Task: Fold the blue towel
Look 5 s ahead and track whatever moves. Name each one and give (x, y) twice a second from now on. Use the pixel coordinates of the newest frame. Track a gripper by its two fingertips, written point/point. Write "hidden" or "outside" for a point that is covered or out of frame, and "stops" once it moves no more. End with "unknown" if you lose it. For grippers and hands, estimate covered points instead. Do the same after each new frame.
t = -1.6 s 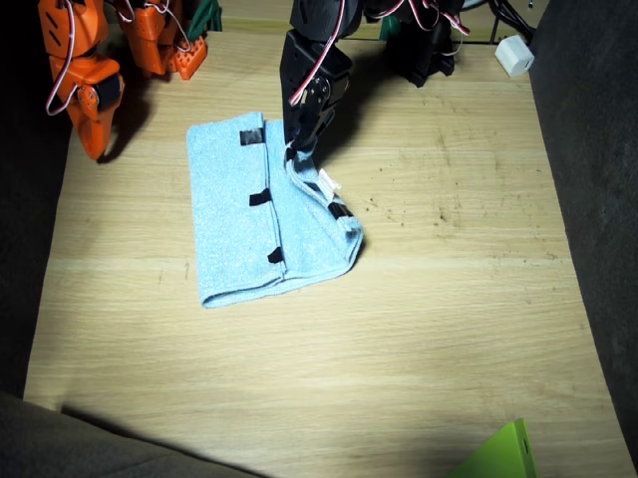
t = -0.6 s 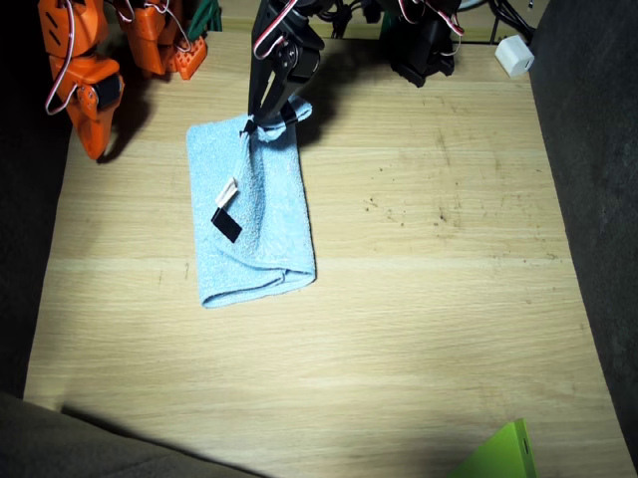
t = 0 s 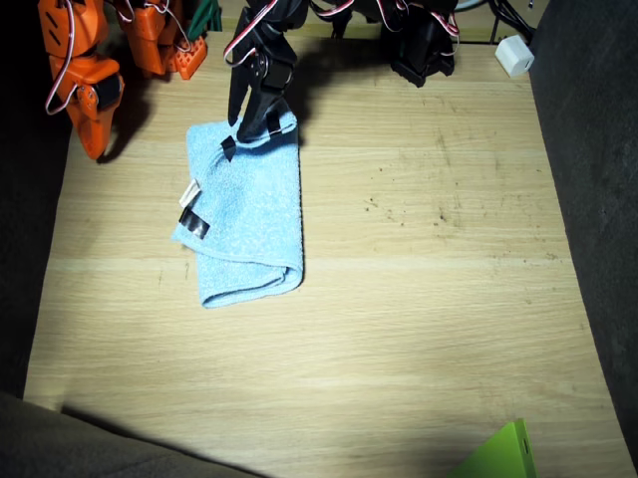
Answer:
right gripper: (231, 125)/(240, 140) (246, 137)/(262, 162) (257, 146)/(280, 177) (262, 147)/(289, 174) (265, 150)/(293, 170) (264, 152)/(287, 165) (263, 152)/(276, 157) (255, 133)/(263, 138) (252, 116)/(258, 122) (246, 96)/(261, 132) (248, 130)/(266, 146)

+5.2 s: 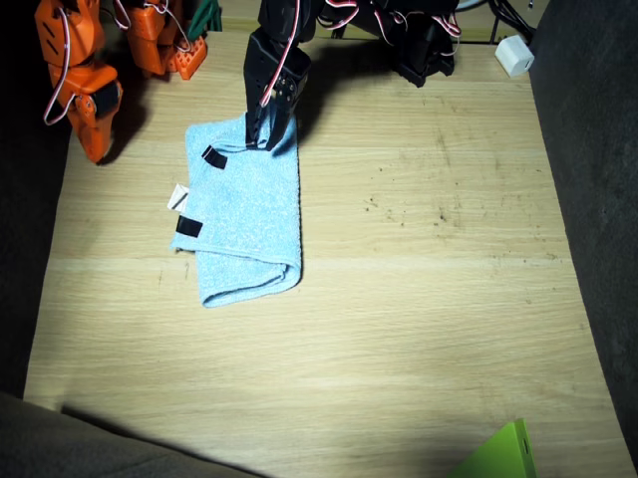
right gripper: (249, 144)/(268, 151) (241, 128)/(257, 141) (233, 112)/(247, 131) (243, 123)/(253, 139) (264, 152)/(272, 157) (266, 150)/(273, 152) (256, 128)/(262, 130) (257, 138)/(262, 140) (253, 157)/(260, 158) (256, 142)/(268, 159) (249, 126)/(257, 152)

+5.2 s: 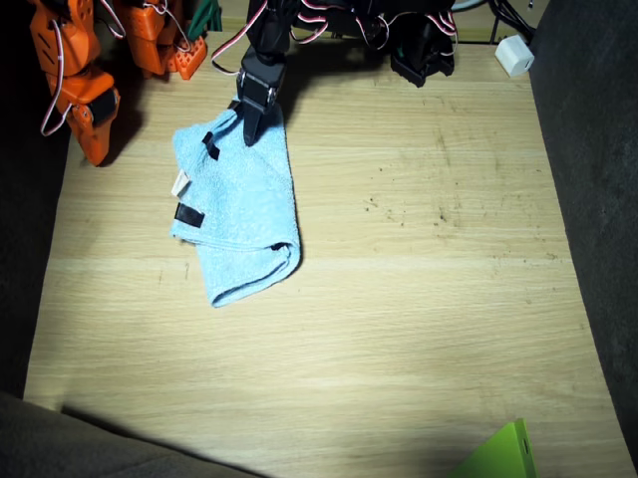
left gripper: (94, 163)/(99, 164) (94, 163)/(99, 164) (94, 163)/(99, 164) (86, 154)/(91, 155) (94, 159)/(99, 160) (93, 159)/(98, 159) (92, 158)/(97, 159) (90, 150)/(95, 151) (79, 124)/(84, 124) (80, 113)/(85, 113) (91, 118)/(96, 118)
right gripper: (245, 122)/(248, 146) (246, 127)/(243, 154) (246, 103)/(243, 125) (298, 141)/(304, 143) (267, 98)/(272, 99) (359, 126)/(363, 127) (450, 155)/(454, 155) (492, 168)/(496, 168) (494, 151)/(498, 151) (489, 134)/(493, 134) (481, 128)/(485, 128)

